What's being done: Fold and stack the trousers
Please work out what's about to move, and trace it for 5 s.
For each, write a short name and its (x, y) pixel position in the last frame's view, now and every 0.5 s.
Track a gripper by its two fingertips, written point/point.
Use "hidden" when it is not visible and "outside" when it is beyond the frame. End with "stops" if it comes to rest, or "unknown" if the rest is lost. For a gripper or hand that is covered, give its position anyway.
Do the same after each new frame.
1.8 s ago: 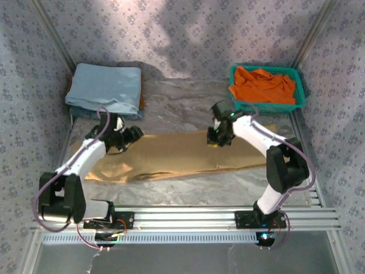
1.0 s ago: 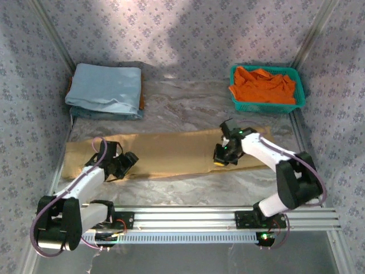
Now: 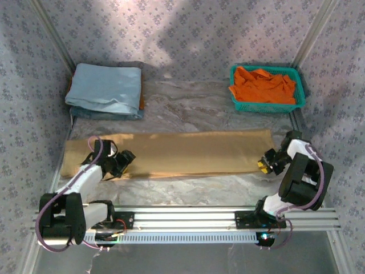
tan trousers: (168, 154) (170, 154) (176, 156) (174, 156) (167, 155) (155, 155) (146, 156) (144, 156) (142, 156) stops
robot's left gripper: (126, 168)/(133, 159) (120, 160)/(132, 146) (118, 160)/(129, 146) (118, 158)/(129, 143) (116, 151)/(127, 136) (114, 146)/(125, 131) (112, 147)/(123, 132) (111, 148)/(121, 132) (111, 148)/(121, 133) (147, 139)/(161, 135) (153, 159)/(160, 161)
robot's right gripper: (259, 165)/(262, 169) (273, 133)/(284, 145) (273, 148)/(276, 151) (266, 143)/(266, 143) (249, 135)/(249, 135) (210, 130)/(210, 130) (169, 131)/(170, 132) (149, 137)/(149, 137) (138, 137)/(149, 142) (194, 137)/(204, 142) (200, 142)/(210, 145)

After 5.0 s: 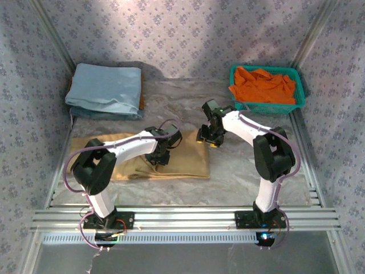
tan trousers: (140, 156) (140, 156) (140, 156) (140, 156) (140, 156) (140, 156) (140, 156) (147, 155) (180, 154) (182, 153) (184, 153)
robot's left gripper: (153, 159)/(160, 161) (140, 161)/(140, 161) (128, 171)/(141, 169) (154, 160)/(154, 160) (145, 163)/(151, 162) (129, 156)/(143, 151) (131, 156)/(145, 150) (130, 155)/(144, 149) (131, 153)/(145, 147) (130, 147)/(144, 141) (122, 148)/(136, 139)
robot's right gripper: (200, 142)/(210, 145) (199, 143)/(209, 146) (197, 139)/(204, 141) (202, 142)/(202, 142) (201, 130)/(209, 132) (203, 158)/(214, 159) (204, 162)/(208, 162) (213, 157)/(213, 157) (246, 155)/(247, 155) (245, 151)/(255, 157) (242, 156)/(250, 162)

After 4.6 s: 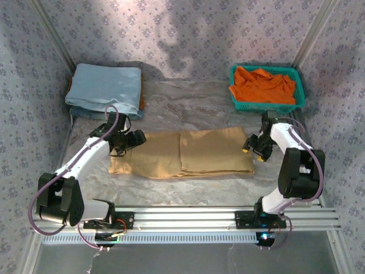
tan trousers: (182, 153) (185, 153) (188, 153) (190, 152) (180, 153) (169, 154) (161, 155) (161, 155) (160, 156) (163, 156) (165, 156)
robot's left gripper: (128, 147)/(142, 140) (122, 148)/(136, 139) (117, 149)/(130, 139) (121, 160)/(127, 155) (127, 162)/(127, 162) (127, 162)/(127, 162) (111, 163)/(119, 152) (118, 146)/(126, 139) (132, 168)/(133, 166) (127, 155)/(135, 148) (139, 148)/(145, 145)
robot's right gripper: (246, 151)/(257, 158) (243, 158)/(249, 162) (253, 157)/(253, 157) (246, 138)/(246, 138) (182, 128)/(182, 128) (139, 140)/(140, 140) (123, 149)/(136, 150) (167, 142)/(167, 142) (183, 168)/(183, 168) (187, 144)/(190, 145) (188, 133)/(188, 133)

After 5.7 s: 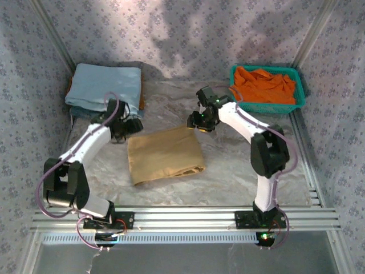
stack of folded blue and brown trousers: (106, 92) (107, 92) (109, 93) (110, 94) (130, 100) (134, 102) stops
robot's left gripper: (126, 135)/(139, 128) (130, 123)/(142, 121) (143, 120)/(143, 120) (150, 119)/(150, 119) (173, 117)/(184, 118) (138, 120)/(159, 119) (103, 152)/(120, 139) (125, 171)/(138, 161) (131, 173)/(143, 162) (133, 172)/(144, 162) (139, 170)/(150, 161)
robot's right gripper: (190, 127)/(200, 129) (198, 132)/(210, 135) (202, 133)/(213, 136) (205, 136)/(216, 139) (205, 136)/(216, 140) (205, 136)/(217, 139) (206, 121)/(218, 125) (199, 140)/(213, 142) (194, 151)/(206, 152) (187, 154)/(198, 154) (187, 154)/(198, 154)

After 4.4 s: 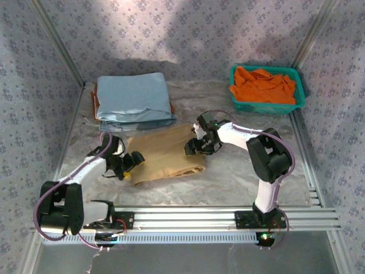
tan trousers: (165, 155) (165, 154) (165, 154) (164, 151) (163, 145) (159, 128) (145, 104) (137, 96) (132, 93) stops
robot's left gripper: (132, 173)/(144, 162) (141, 170)/(151, 161) (141, 170)/(149, 165) (143, 166)/(144, 165) (141, 157)/(142, 156) (137, 138)/(139, 137) (121, 109)/(123, 108) (112, 97)/(114, 96) (110, 99)/(112, 98) (96, 107)/(112, 99) (93, 112)/(106, 104)
robot's right gripper: (187, 154)/(198, 154) (187, 154)/(198, 154) (186, 155)/(194, 155) (187, 152)/(188, 152) (187, 146)/(188, 146) (183, 128)/(184, 128) (166, 103)/(167, 103) (158, 93)/(159, 93) (155, 94)/(158, 94) (163, 92)/(172, 93) (163, 95)/(172, 96)

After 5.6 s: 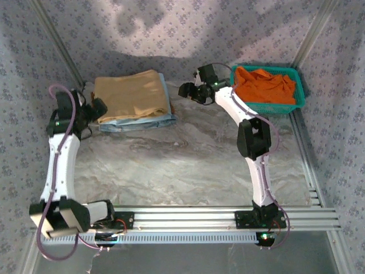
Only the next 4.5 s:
tan trousers: (130, 96) (129, 96) (122, 96) (112, 95) (110, 93) (108, 92) (107, 90) stops
stack of folded blue and brown trousers: (134, 102) (132, 101) (125, 101) (116, 100) (114, 99) (113, 97) (112, 95) stops
robot's left gripper: (82, 120)/(100, 106) (98, 146)/(113, 133) (108, 143)/(122, 131) (125, 145)/(138, 136) (133, 136)/(144, 129) (131, 134)/(142, 126) (130, 130)/(139, 121) (118, 121)/(132, 110) (107, 124)/(125, 115) (94, 128)/(116, 123)
robot's right gripper: (180, 94)/(190, 98) (178, 109)/(178, 109) (161, 115)/(161, 116) (161, 112)/(166, 115) (199, 114)/(206, 119) (217, 122)/(224, 127) (220, 125)/(227, 130) (220, 124)/(229, 130) (223, 107)/(239, 114) (224, 112)/(247, 110)

